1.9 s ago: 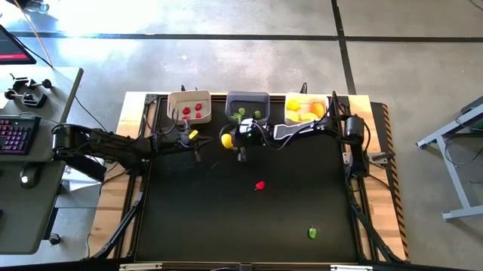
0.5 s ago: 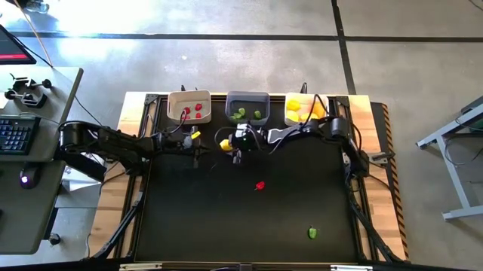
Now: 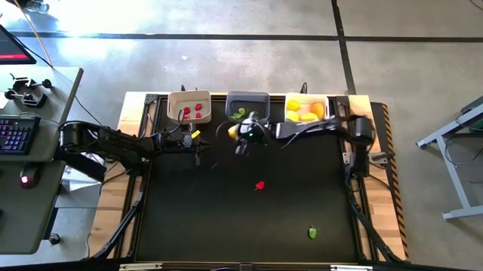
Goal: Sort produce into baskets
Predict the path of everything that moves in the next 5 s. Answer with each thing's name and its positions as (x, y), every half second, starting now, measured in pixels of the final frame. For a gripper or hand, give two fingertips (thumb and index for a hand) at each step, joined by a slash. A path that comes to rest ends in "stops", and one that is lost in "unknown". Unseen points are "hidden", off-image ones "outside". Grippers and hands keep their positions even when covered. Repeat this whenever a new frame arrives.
yellow lemon: (234, 132) hidden (303, 114) (303, 113) hidden (303, 110) stops
right gripper: (235, 125)/(232, 139) (282, 109)/(277, 121) (303, 103)/(299, 115) (304, 103)/(297, 117) (294, 122)/(291, 137) (286, 181)/(291, 195) (304, 221)/(312, 232) (306, 225)/(313, 234) (309, 229)/(315, 235) (298, 224)/(304, 230) (265, 175)/(268, 182)

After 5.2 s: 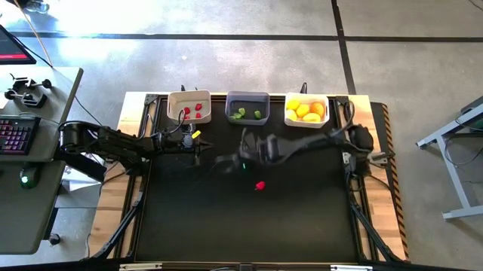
right gripper: (250, 152)/(251, 159) (246, 119)/(244, 126) (250, 105)/(248, 111) (251, 103)/(248, 110) (253, 101)/(247, 114) (247, 115)/(243, 129) (250, 152)/(251, 166) (255, 172)/(259, 187) (256, 177)/(262, 191) (257, 179)/(262, 191) (259, 182)/(262, 189)
human hand: outside outside outside outside outside outside (1, 253)/(9, 251) (1, 238)/(11, 244) outside outside outside

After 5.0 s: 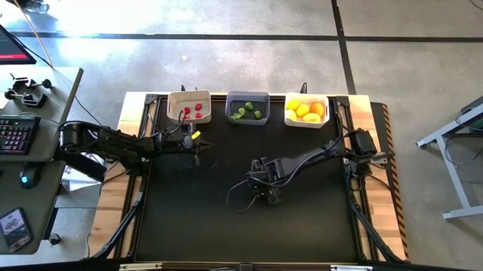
small red pepper: hidden hidden (230, 157) (227, 157) (225, 158) (224, 159) (210, 140) (196, 121) (190, 113) (193, 115) (193, 115)
left gripper: (214, 144)/(214, 146) (214, 148)/(214, 150) (216, 151)/(215, 160) (220, 152)/(219, 165) (222, 153)/(221, 165) (223, 156)/(223, 162) (210, 137)/(210, 143) (198, 119)/(197, 125) (192, 107)/(191, 117) (197, 107)/(199, 119) (204, 126)/(205, 131)
right gripper: (259, 182)/(262, 189) (251, 168)/(253, 175) (234, 156)/(235, 163) (227, 154)/(227, 161) (225, 154)/(226, 162) (224, 153)/(226, 165) (228, 150)/(229, 162) (231, 146)/(232, 160) (235, 145)/(235, 159) (236, 145)/(236, 158) (245, 143)/(245, 150)

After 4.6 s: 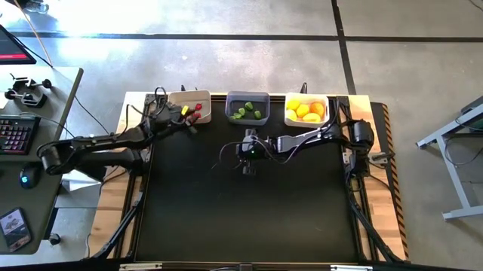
left gripper: (198, 108)/(201, 119) (205, 130)/(206, 135) (208, 140)/(208, 142) (207, 145)/(207, 148) (203, 149)/(203, 151) (196, 145)/(196, 147) (189, 140)/(189, 142) stops
right gripper: (235, 145)/(235, 158) (247, 142)/(247, 147) (275, 139)/(275, 142) (292, 140)/(292, 142) (299, 139)/(299, 141) (303, 135)/(302, 138) (306, 132)/(306, 135) stops

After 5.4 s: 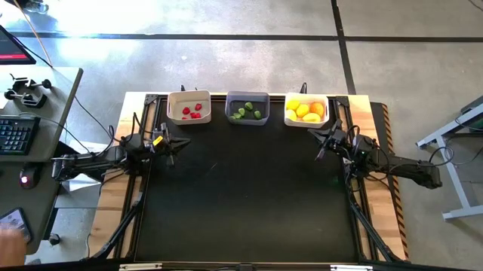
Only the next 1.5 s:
human hand: (0, 235)/(6, 224) (11, 188)/(30, 173) (18, 174)/(29, 163) (20, 172)/(27, 164)

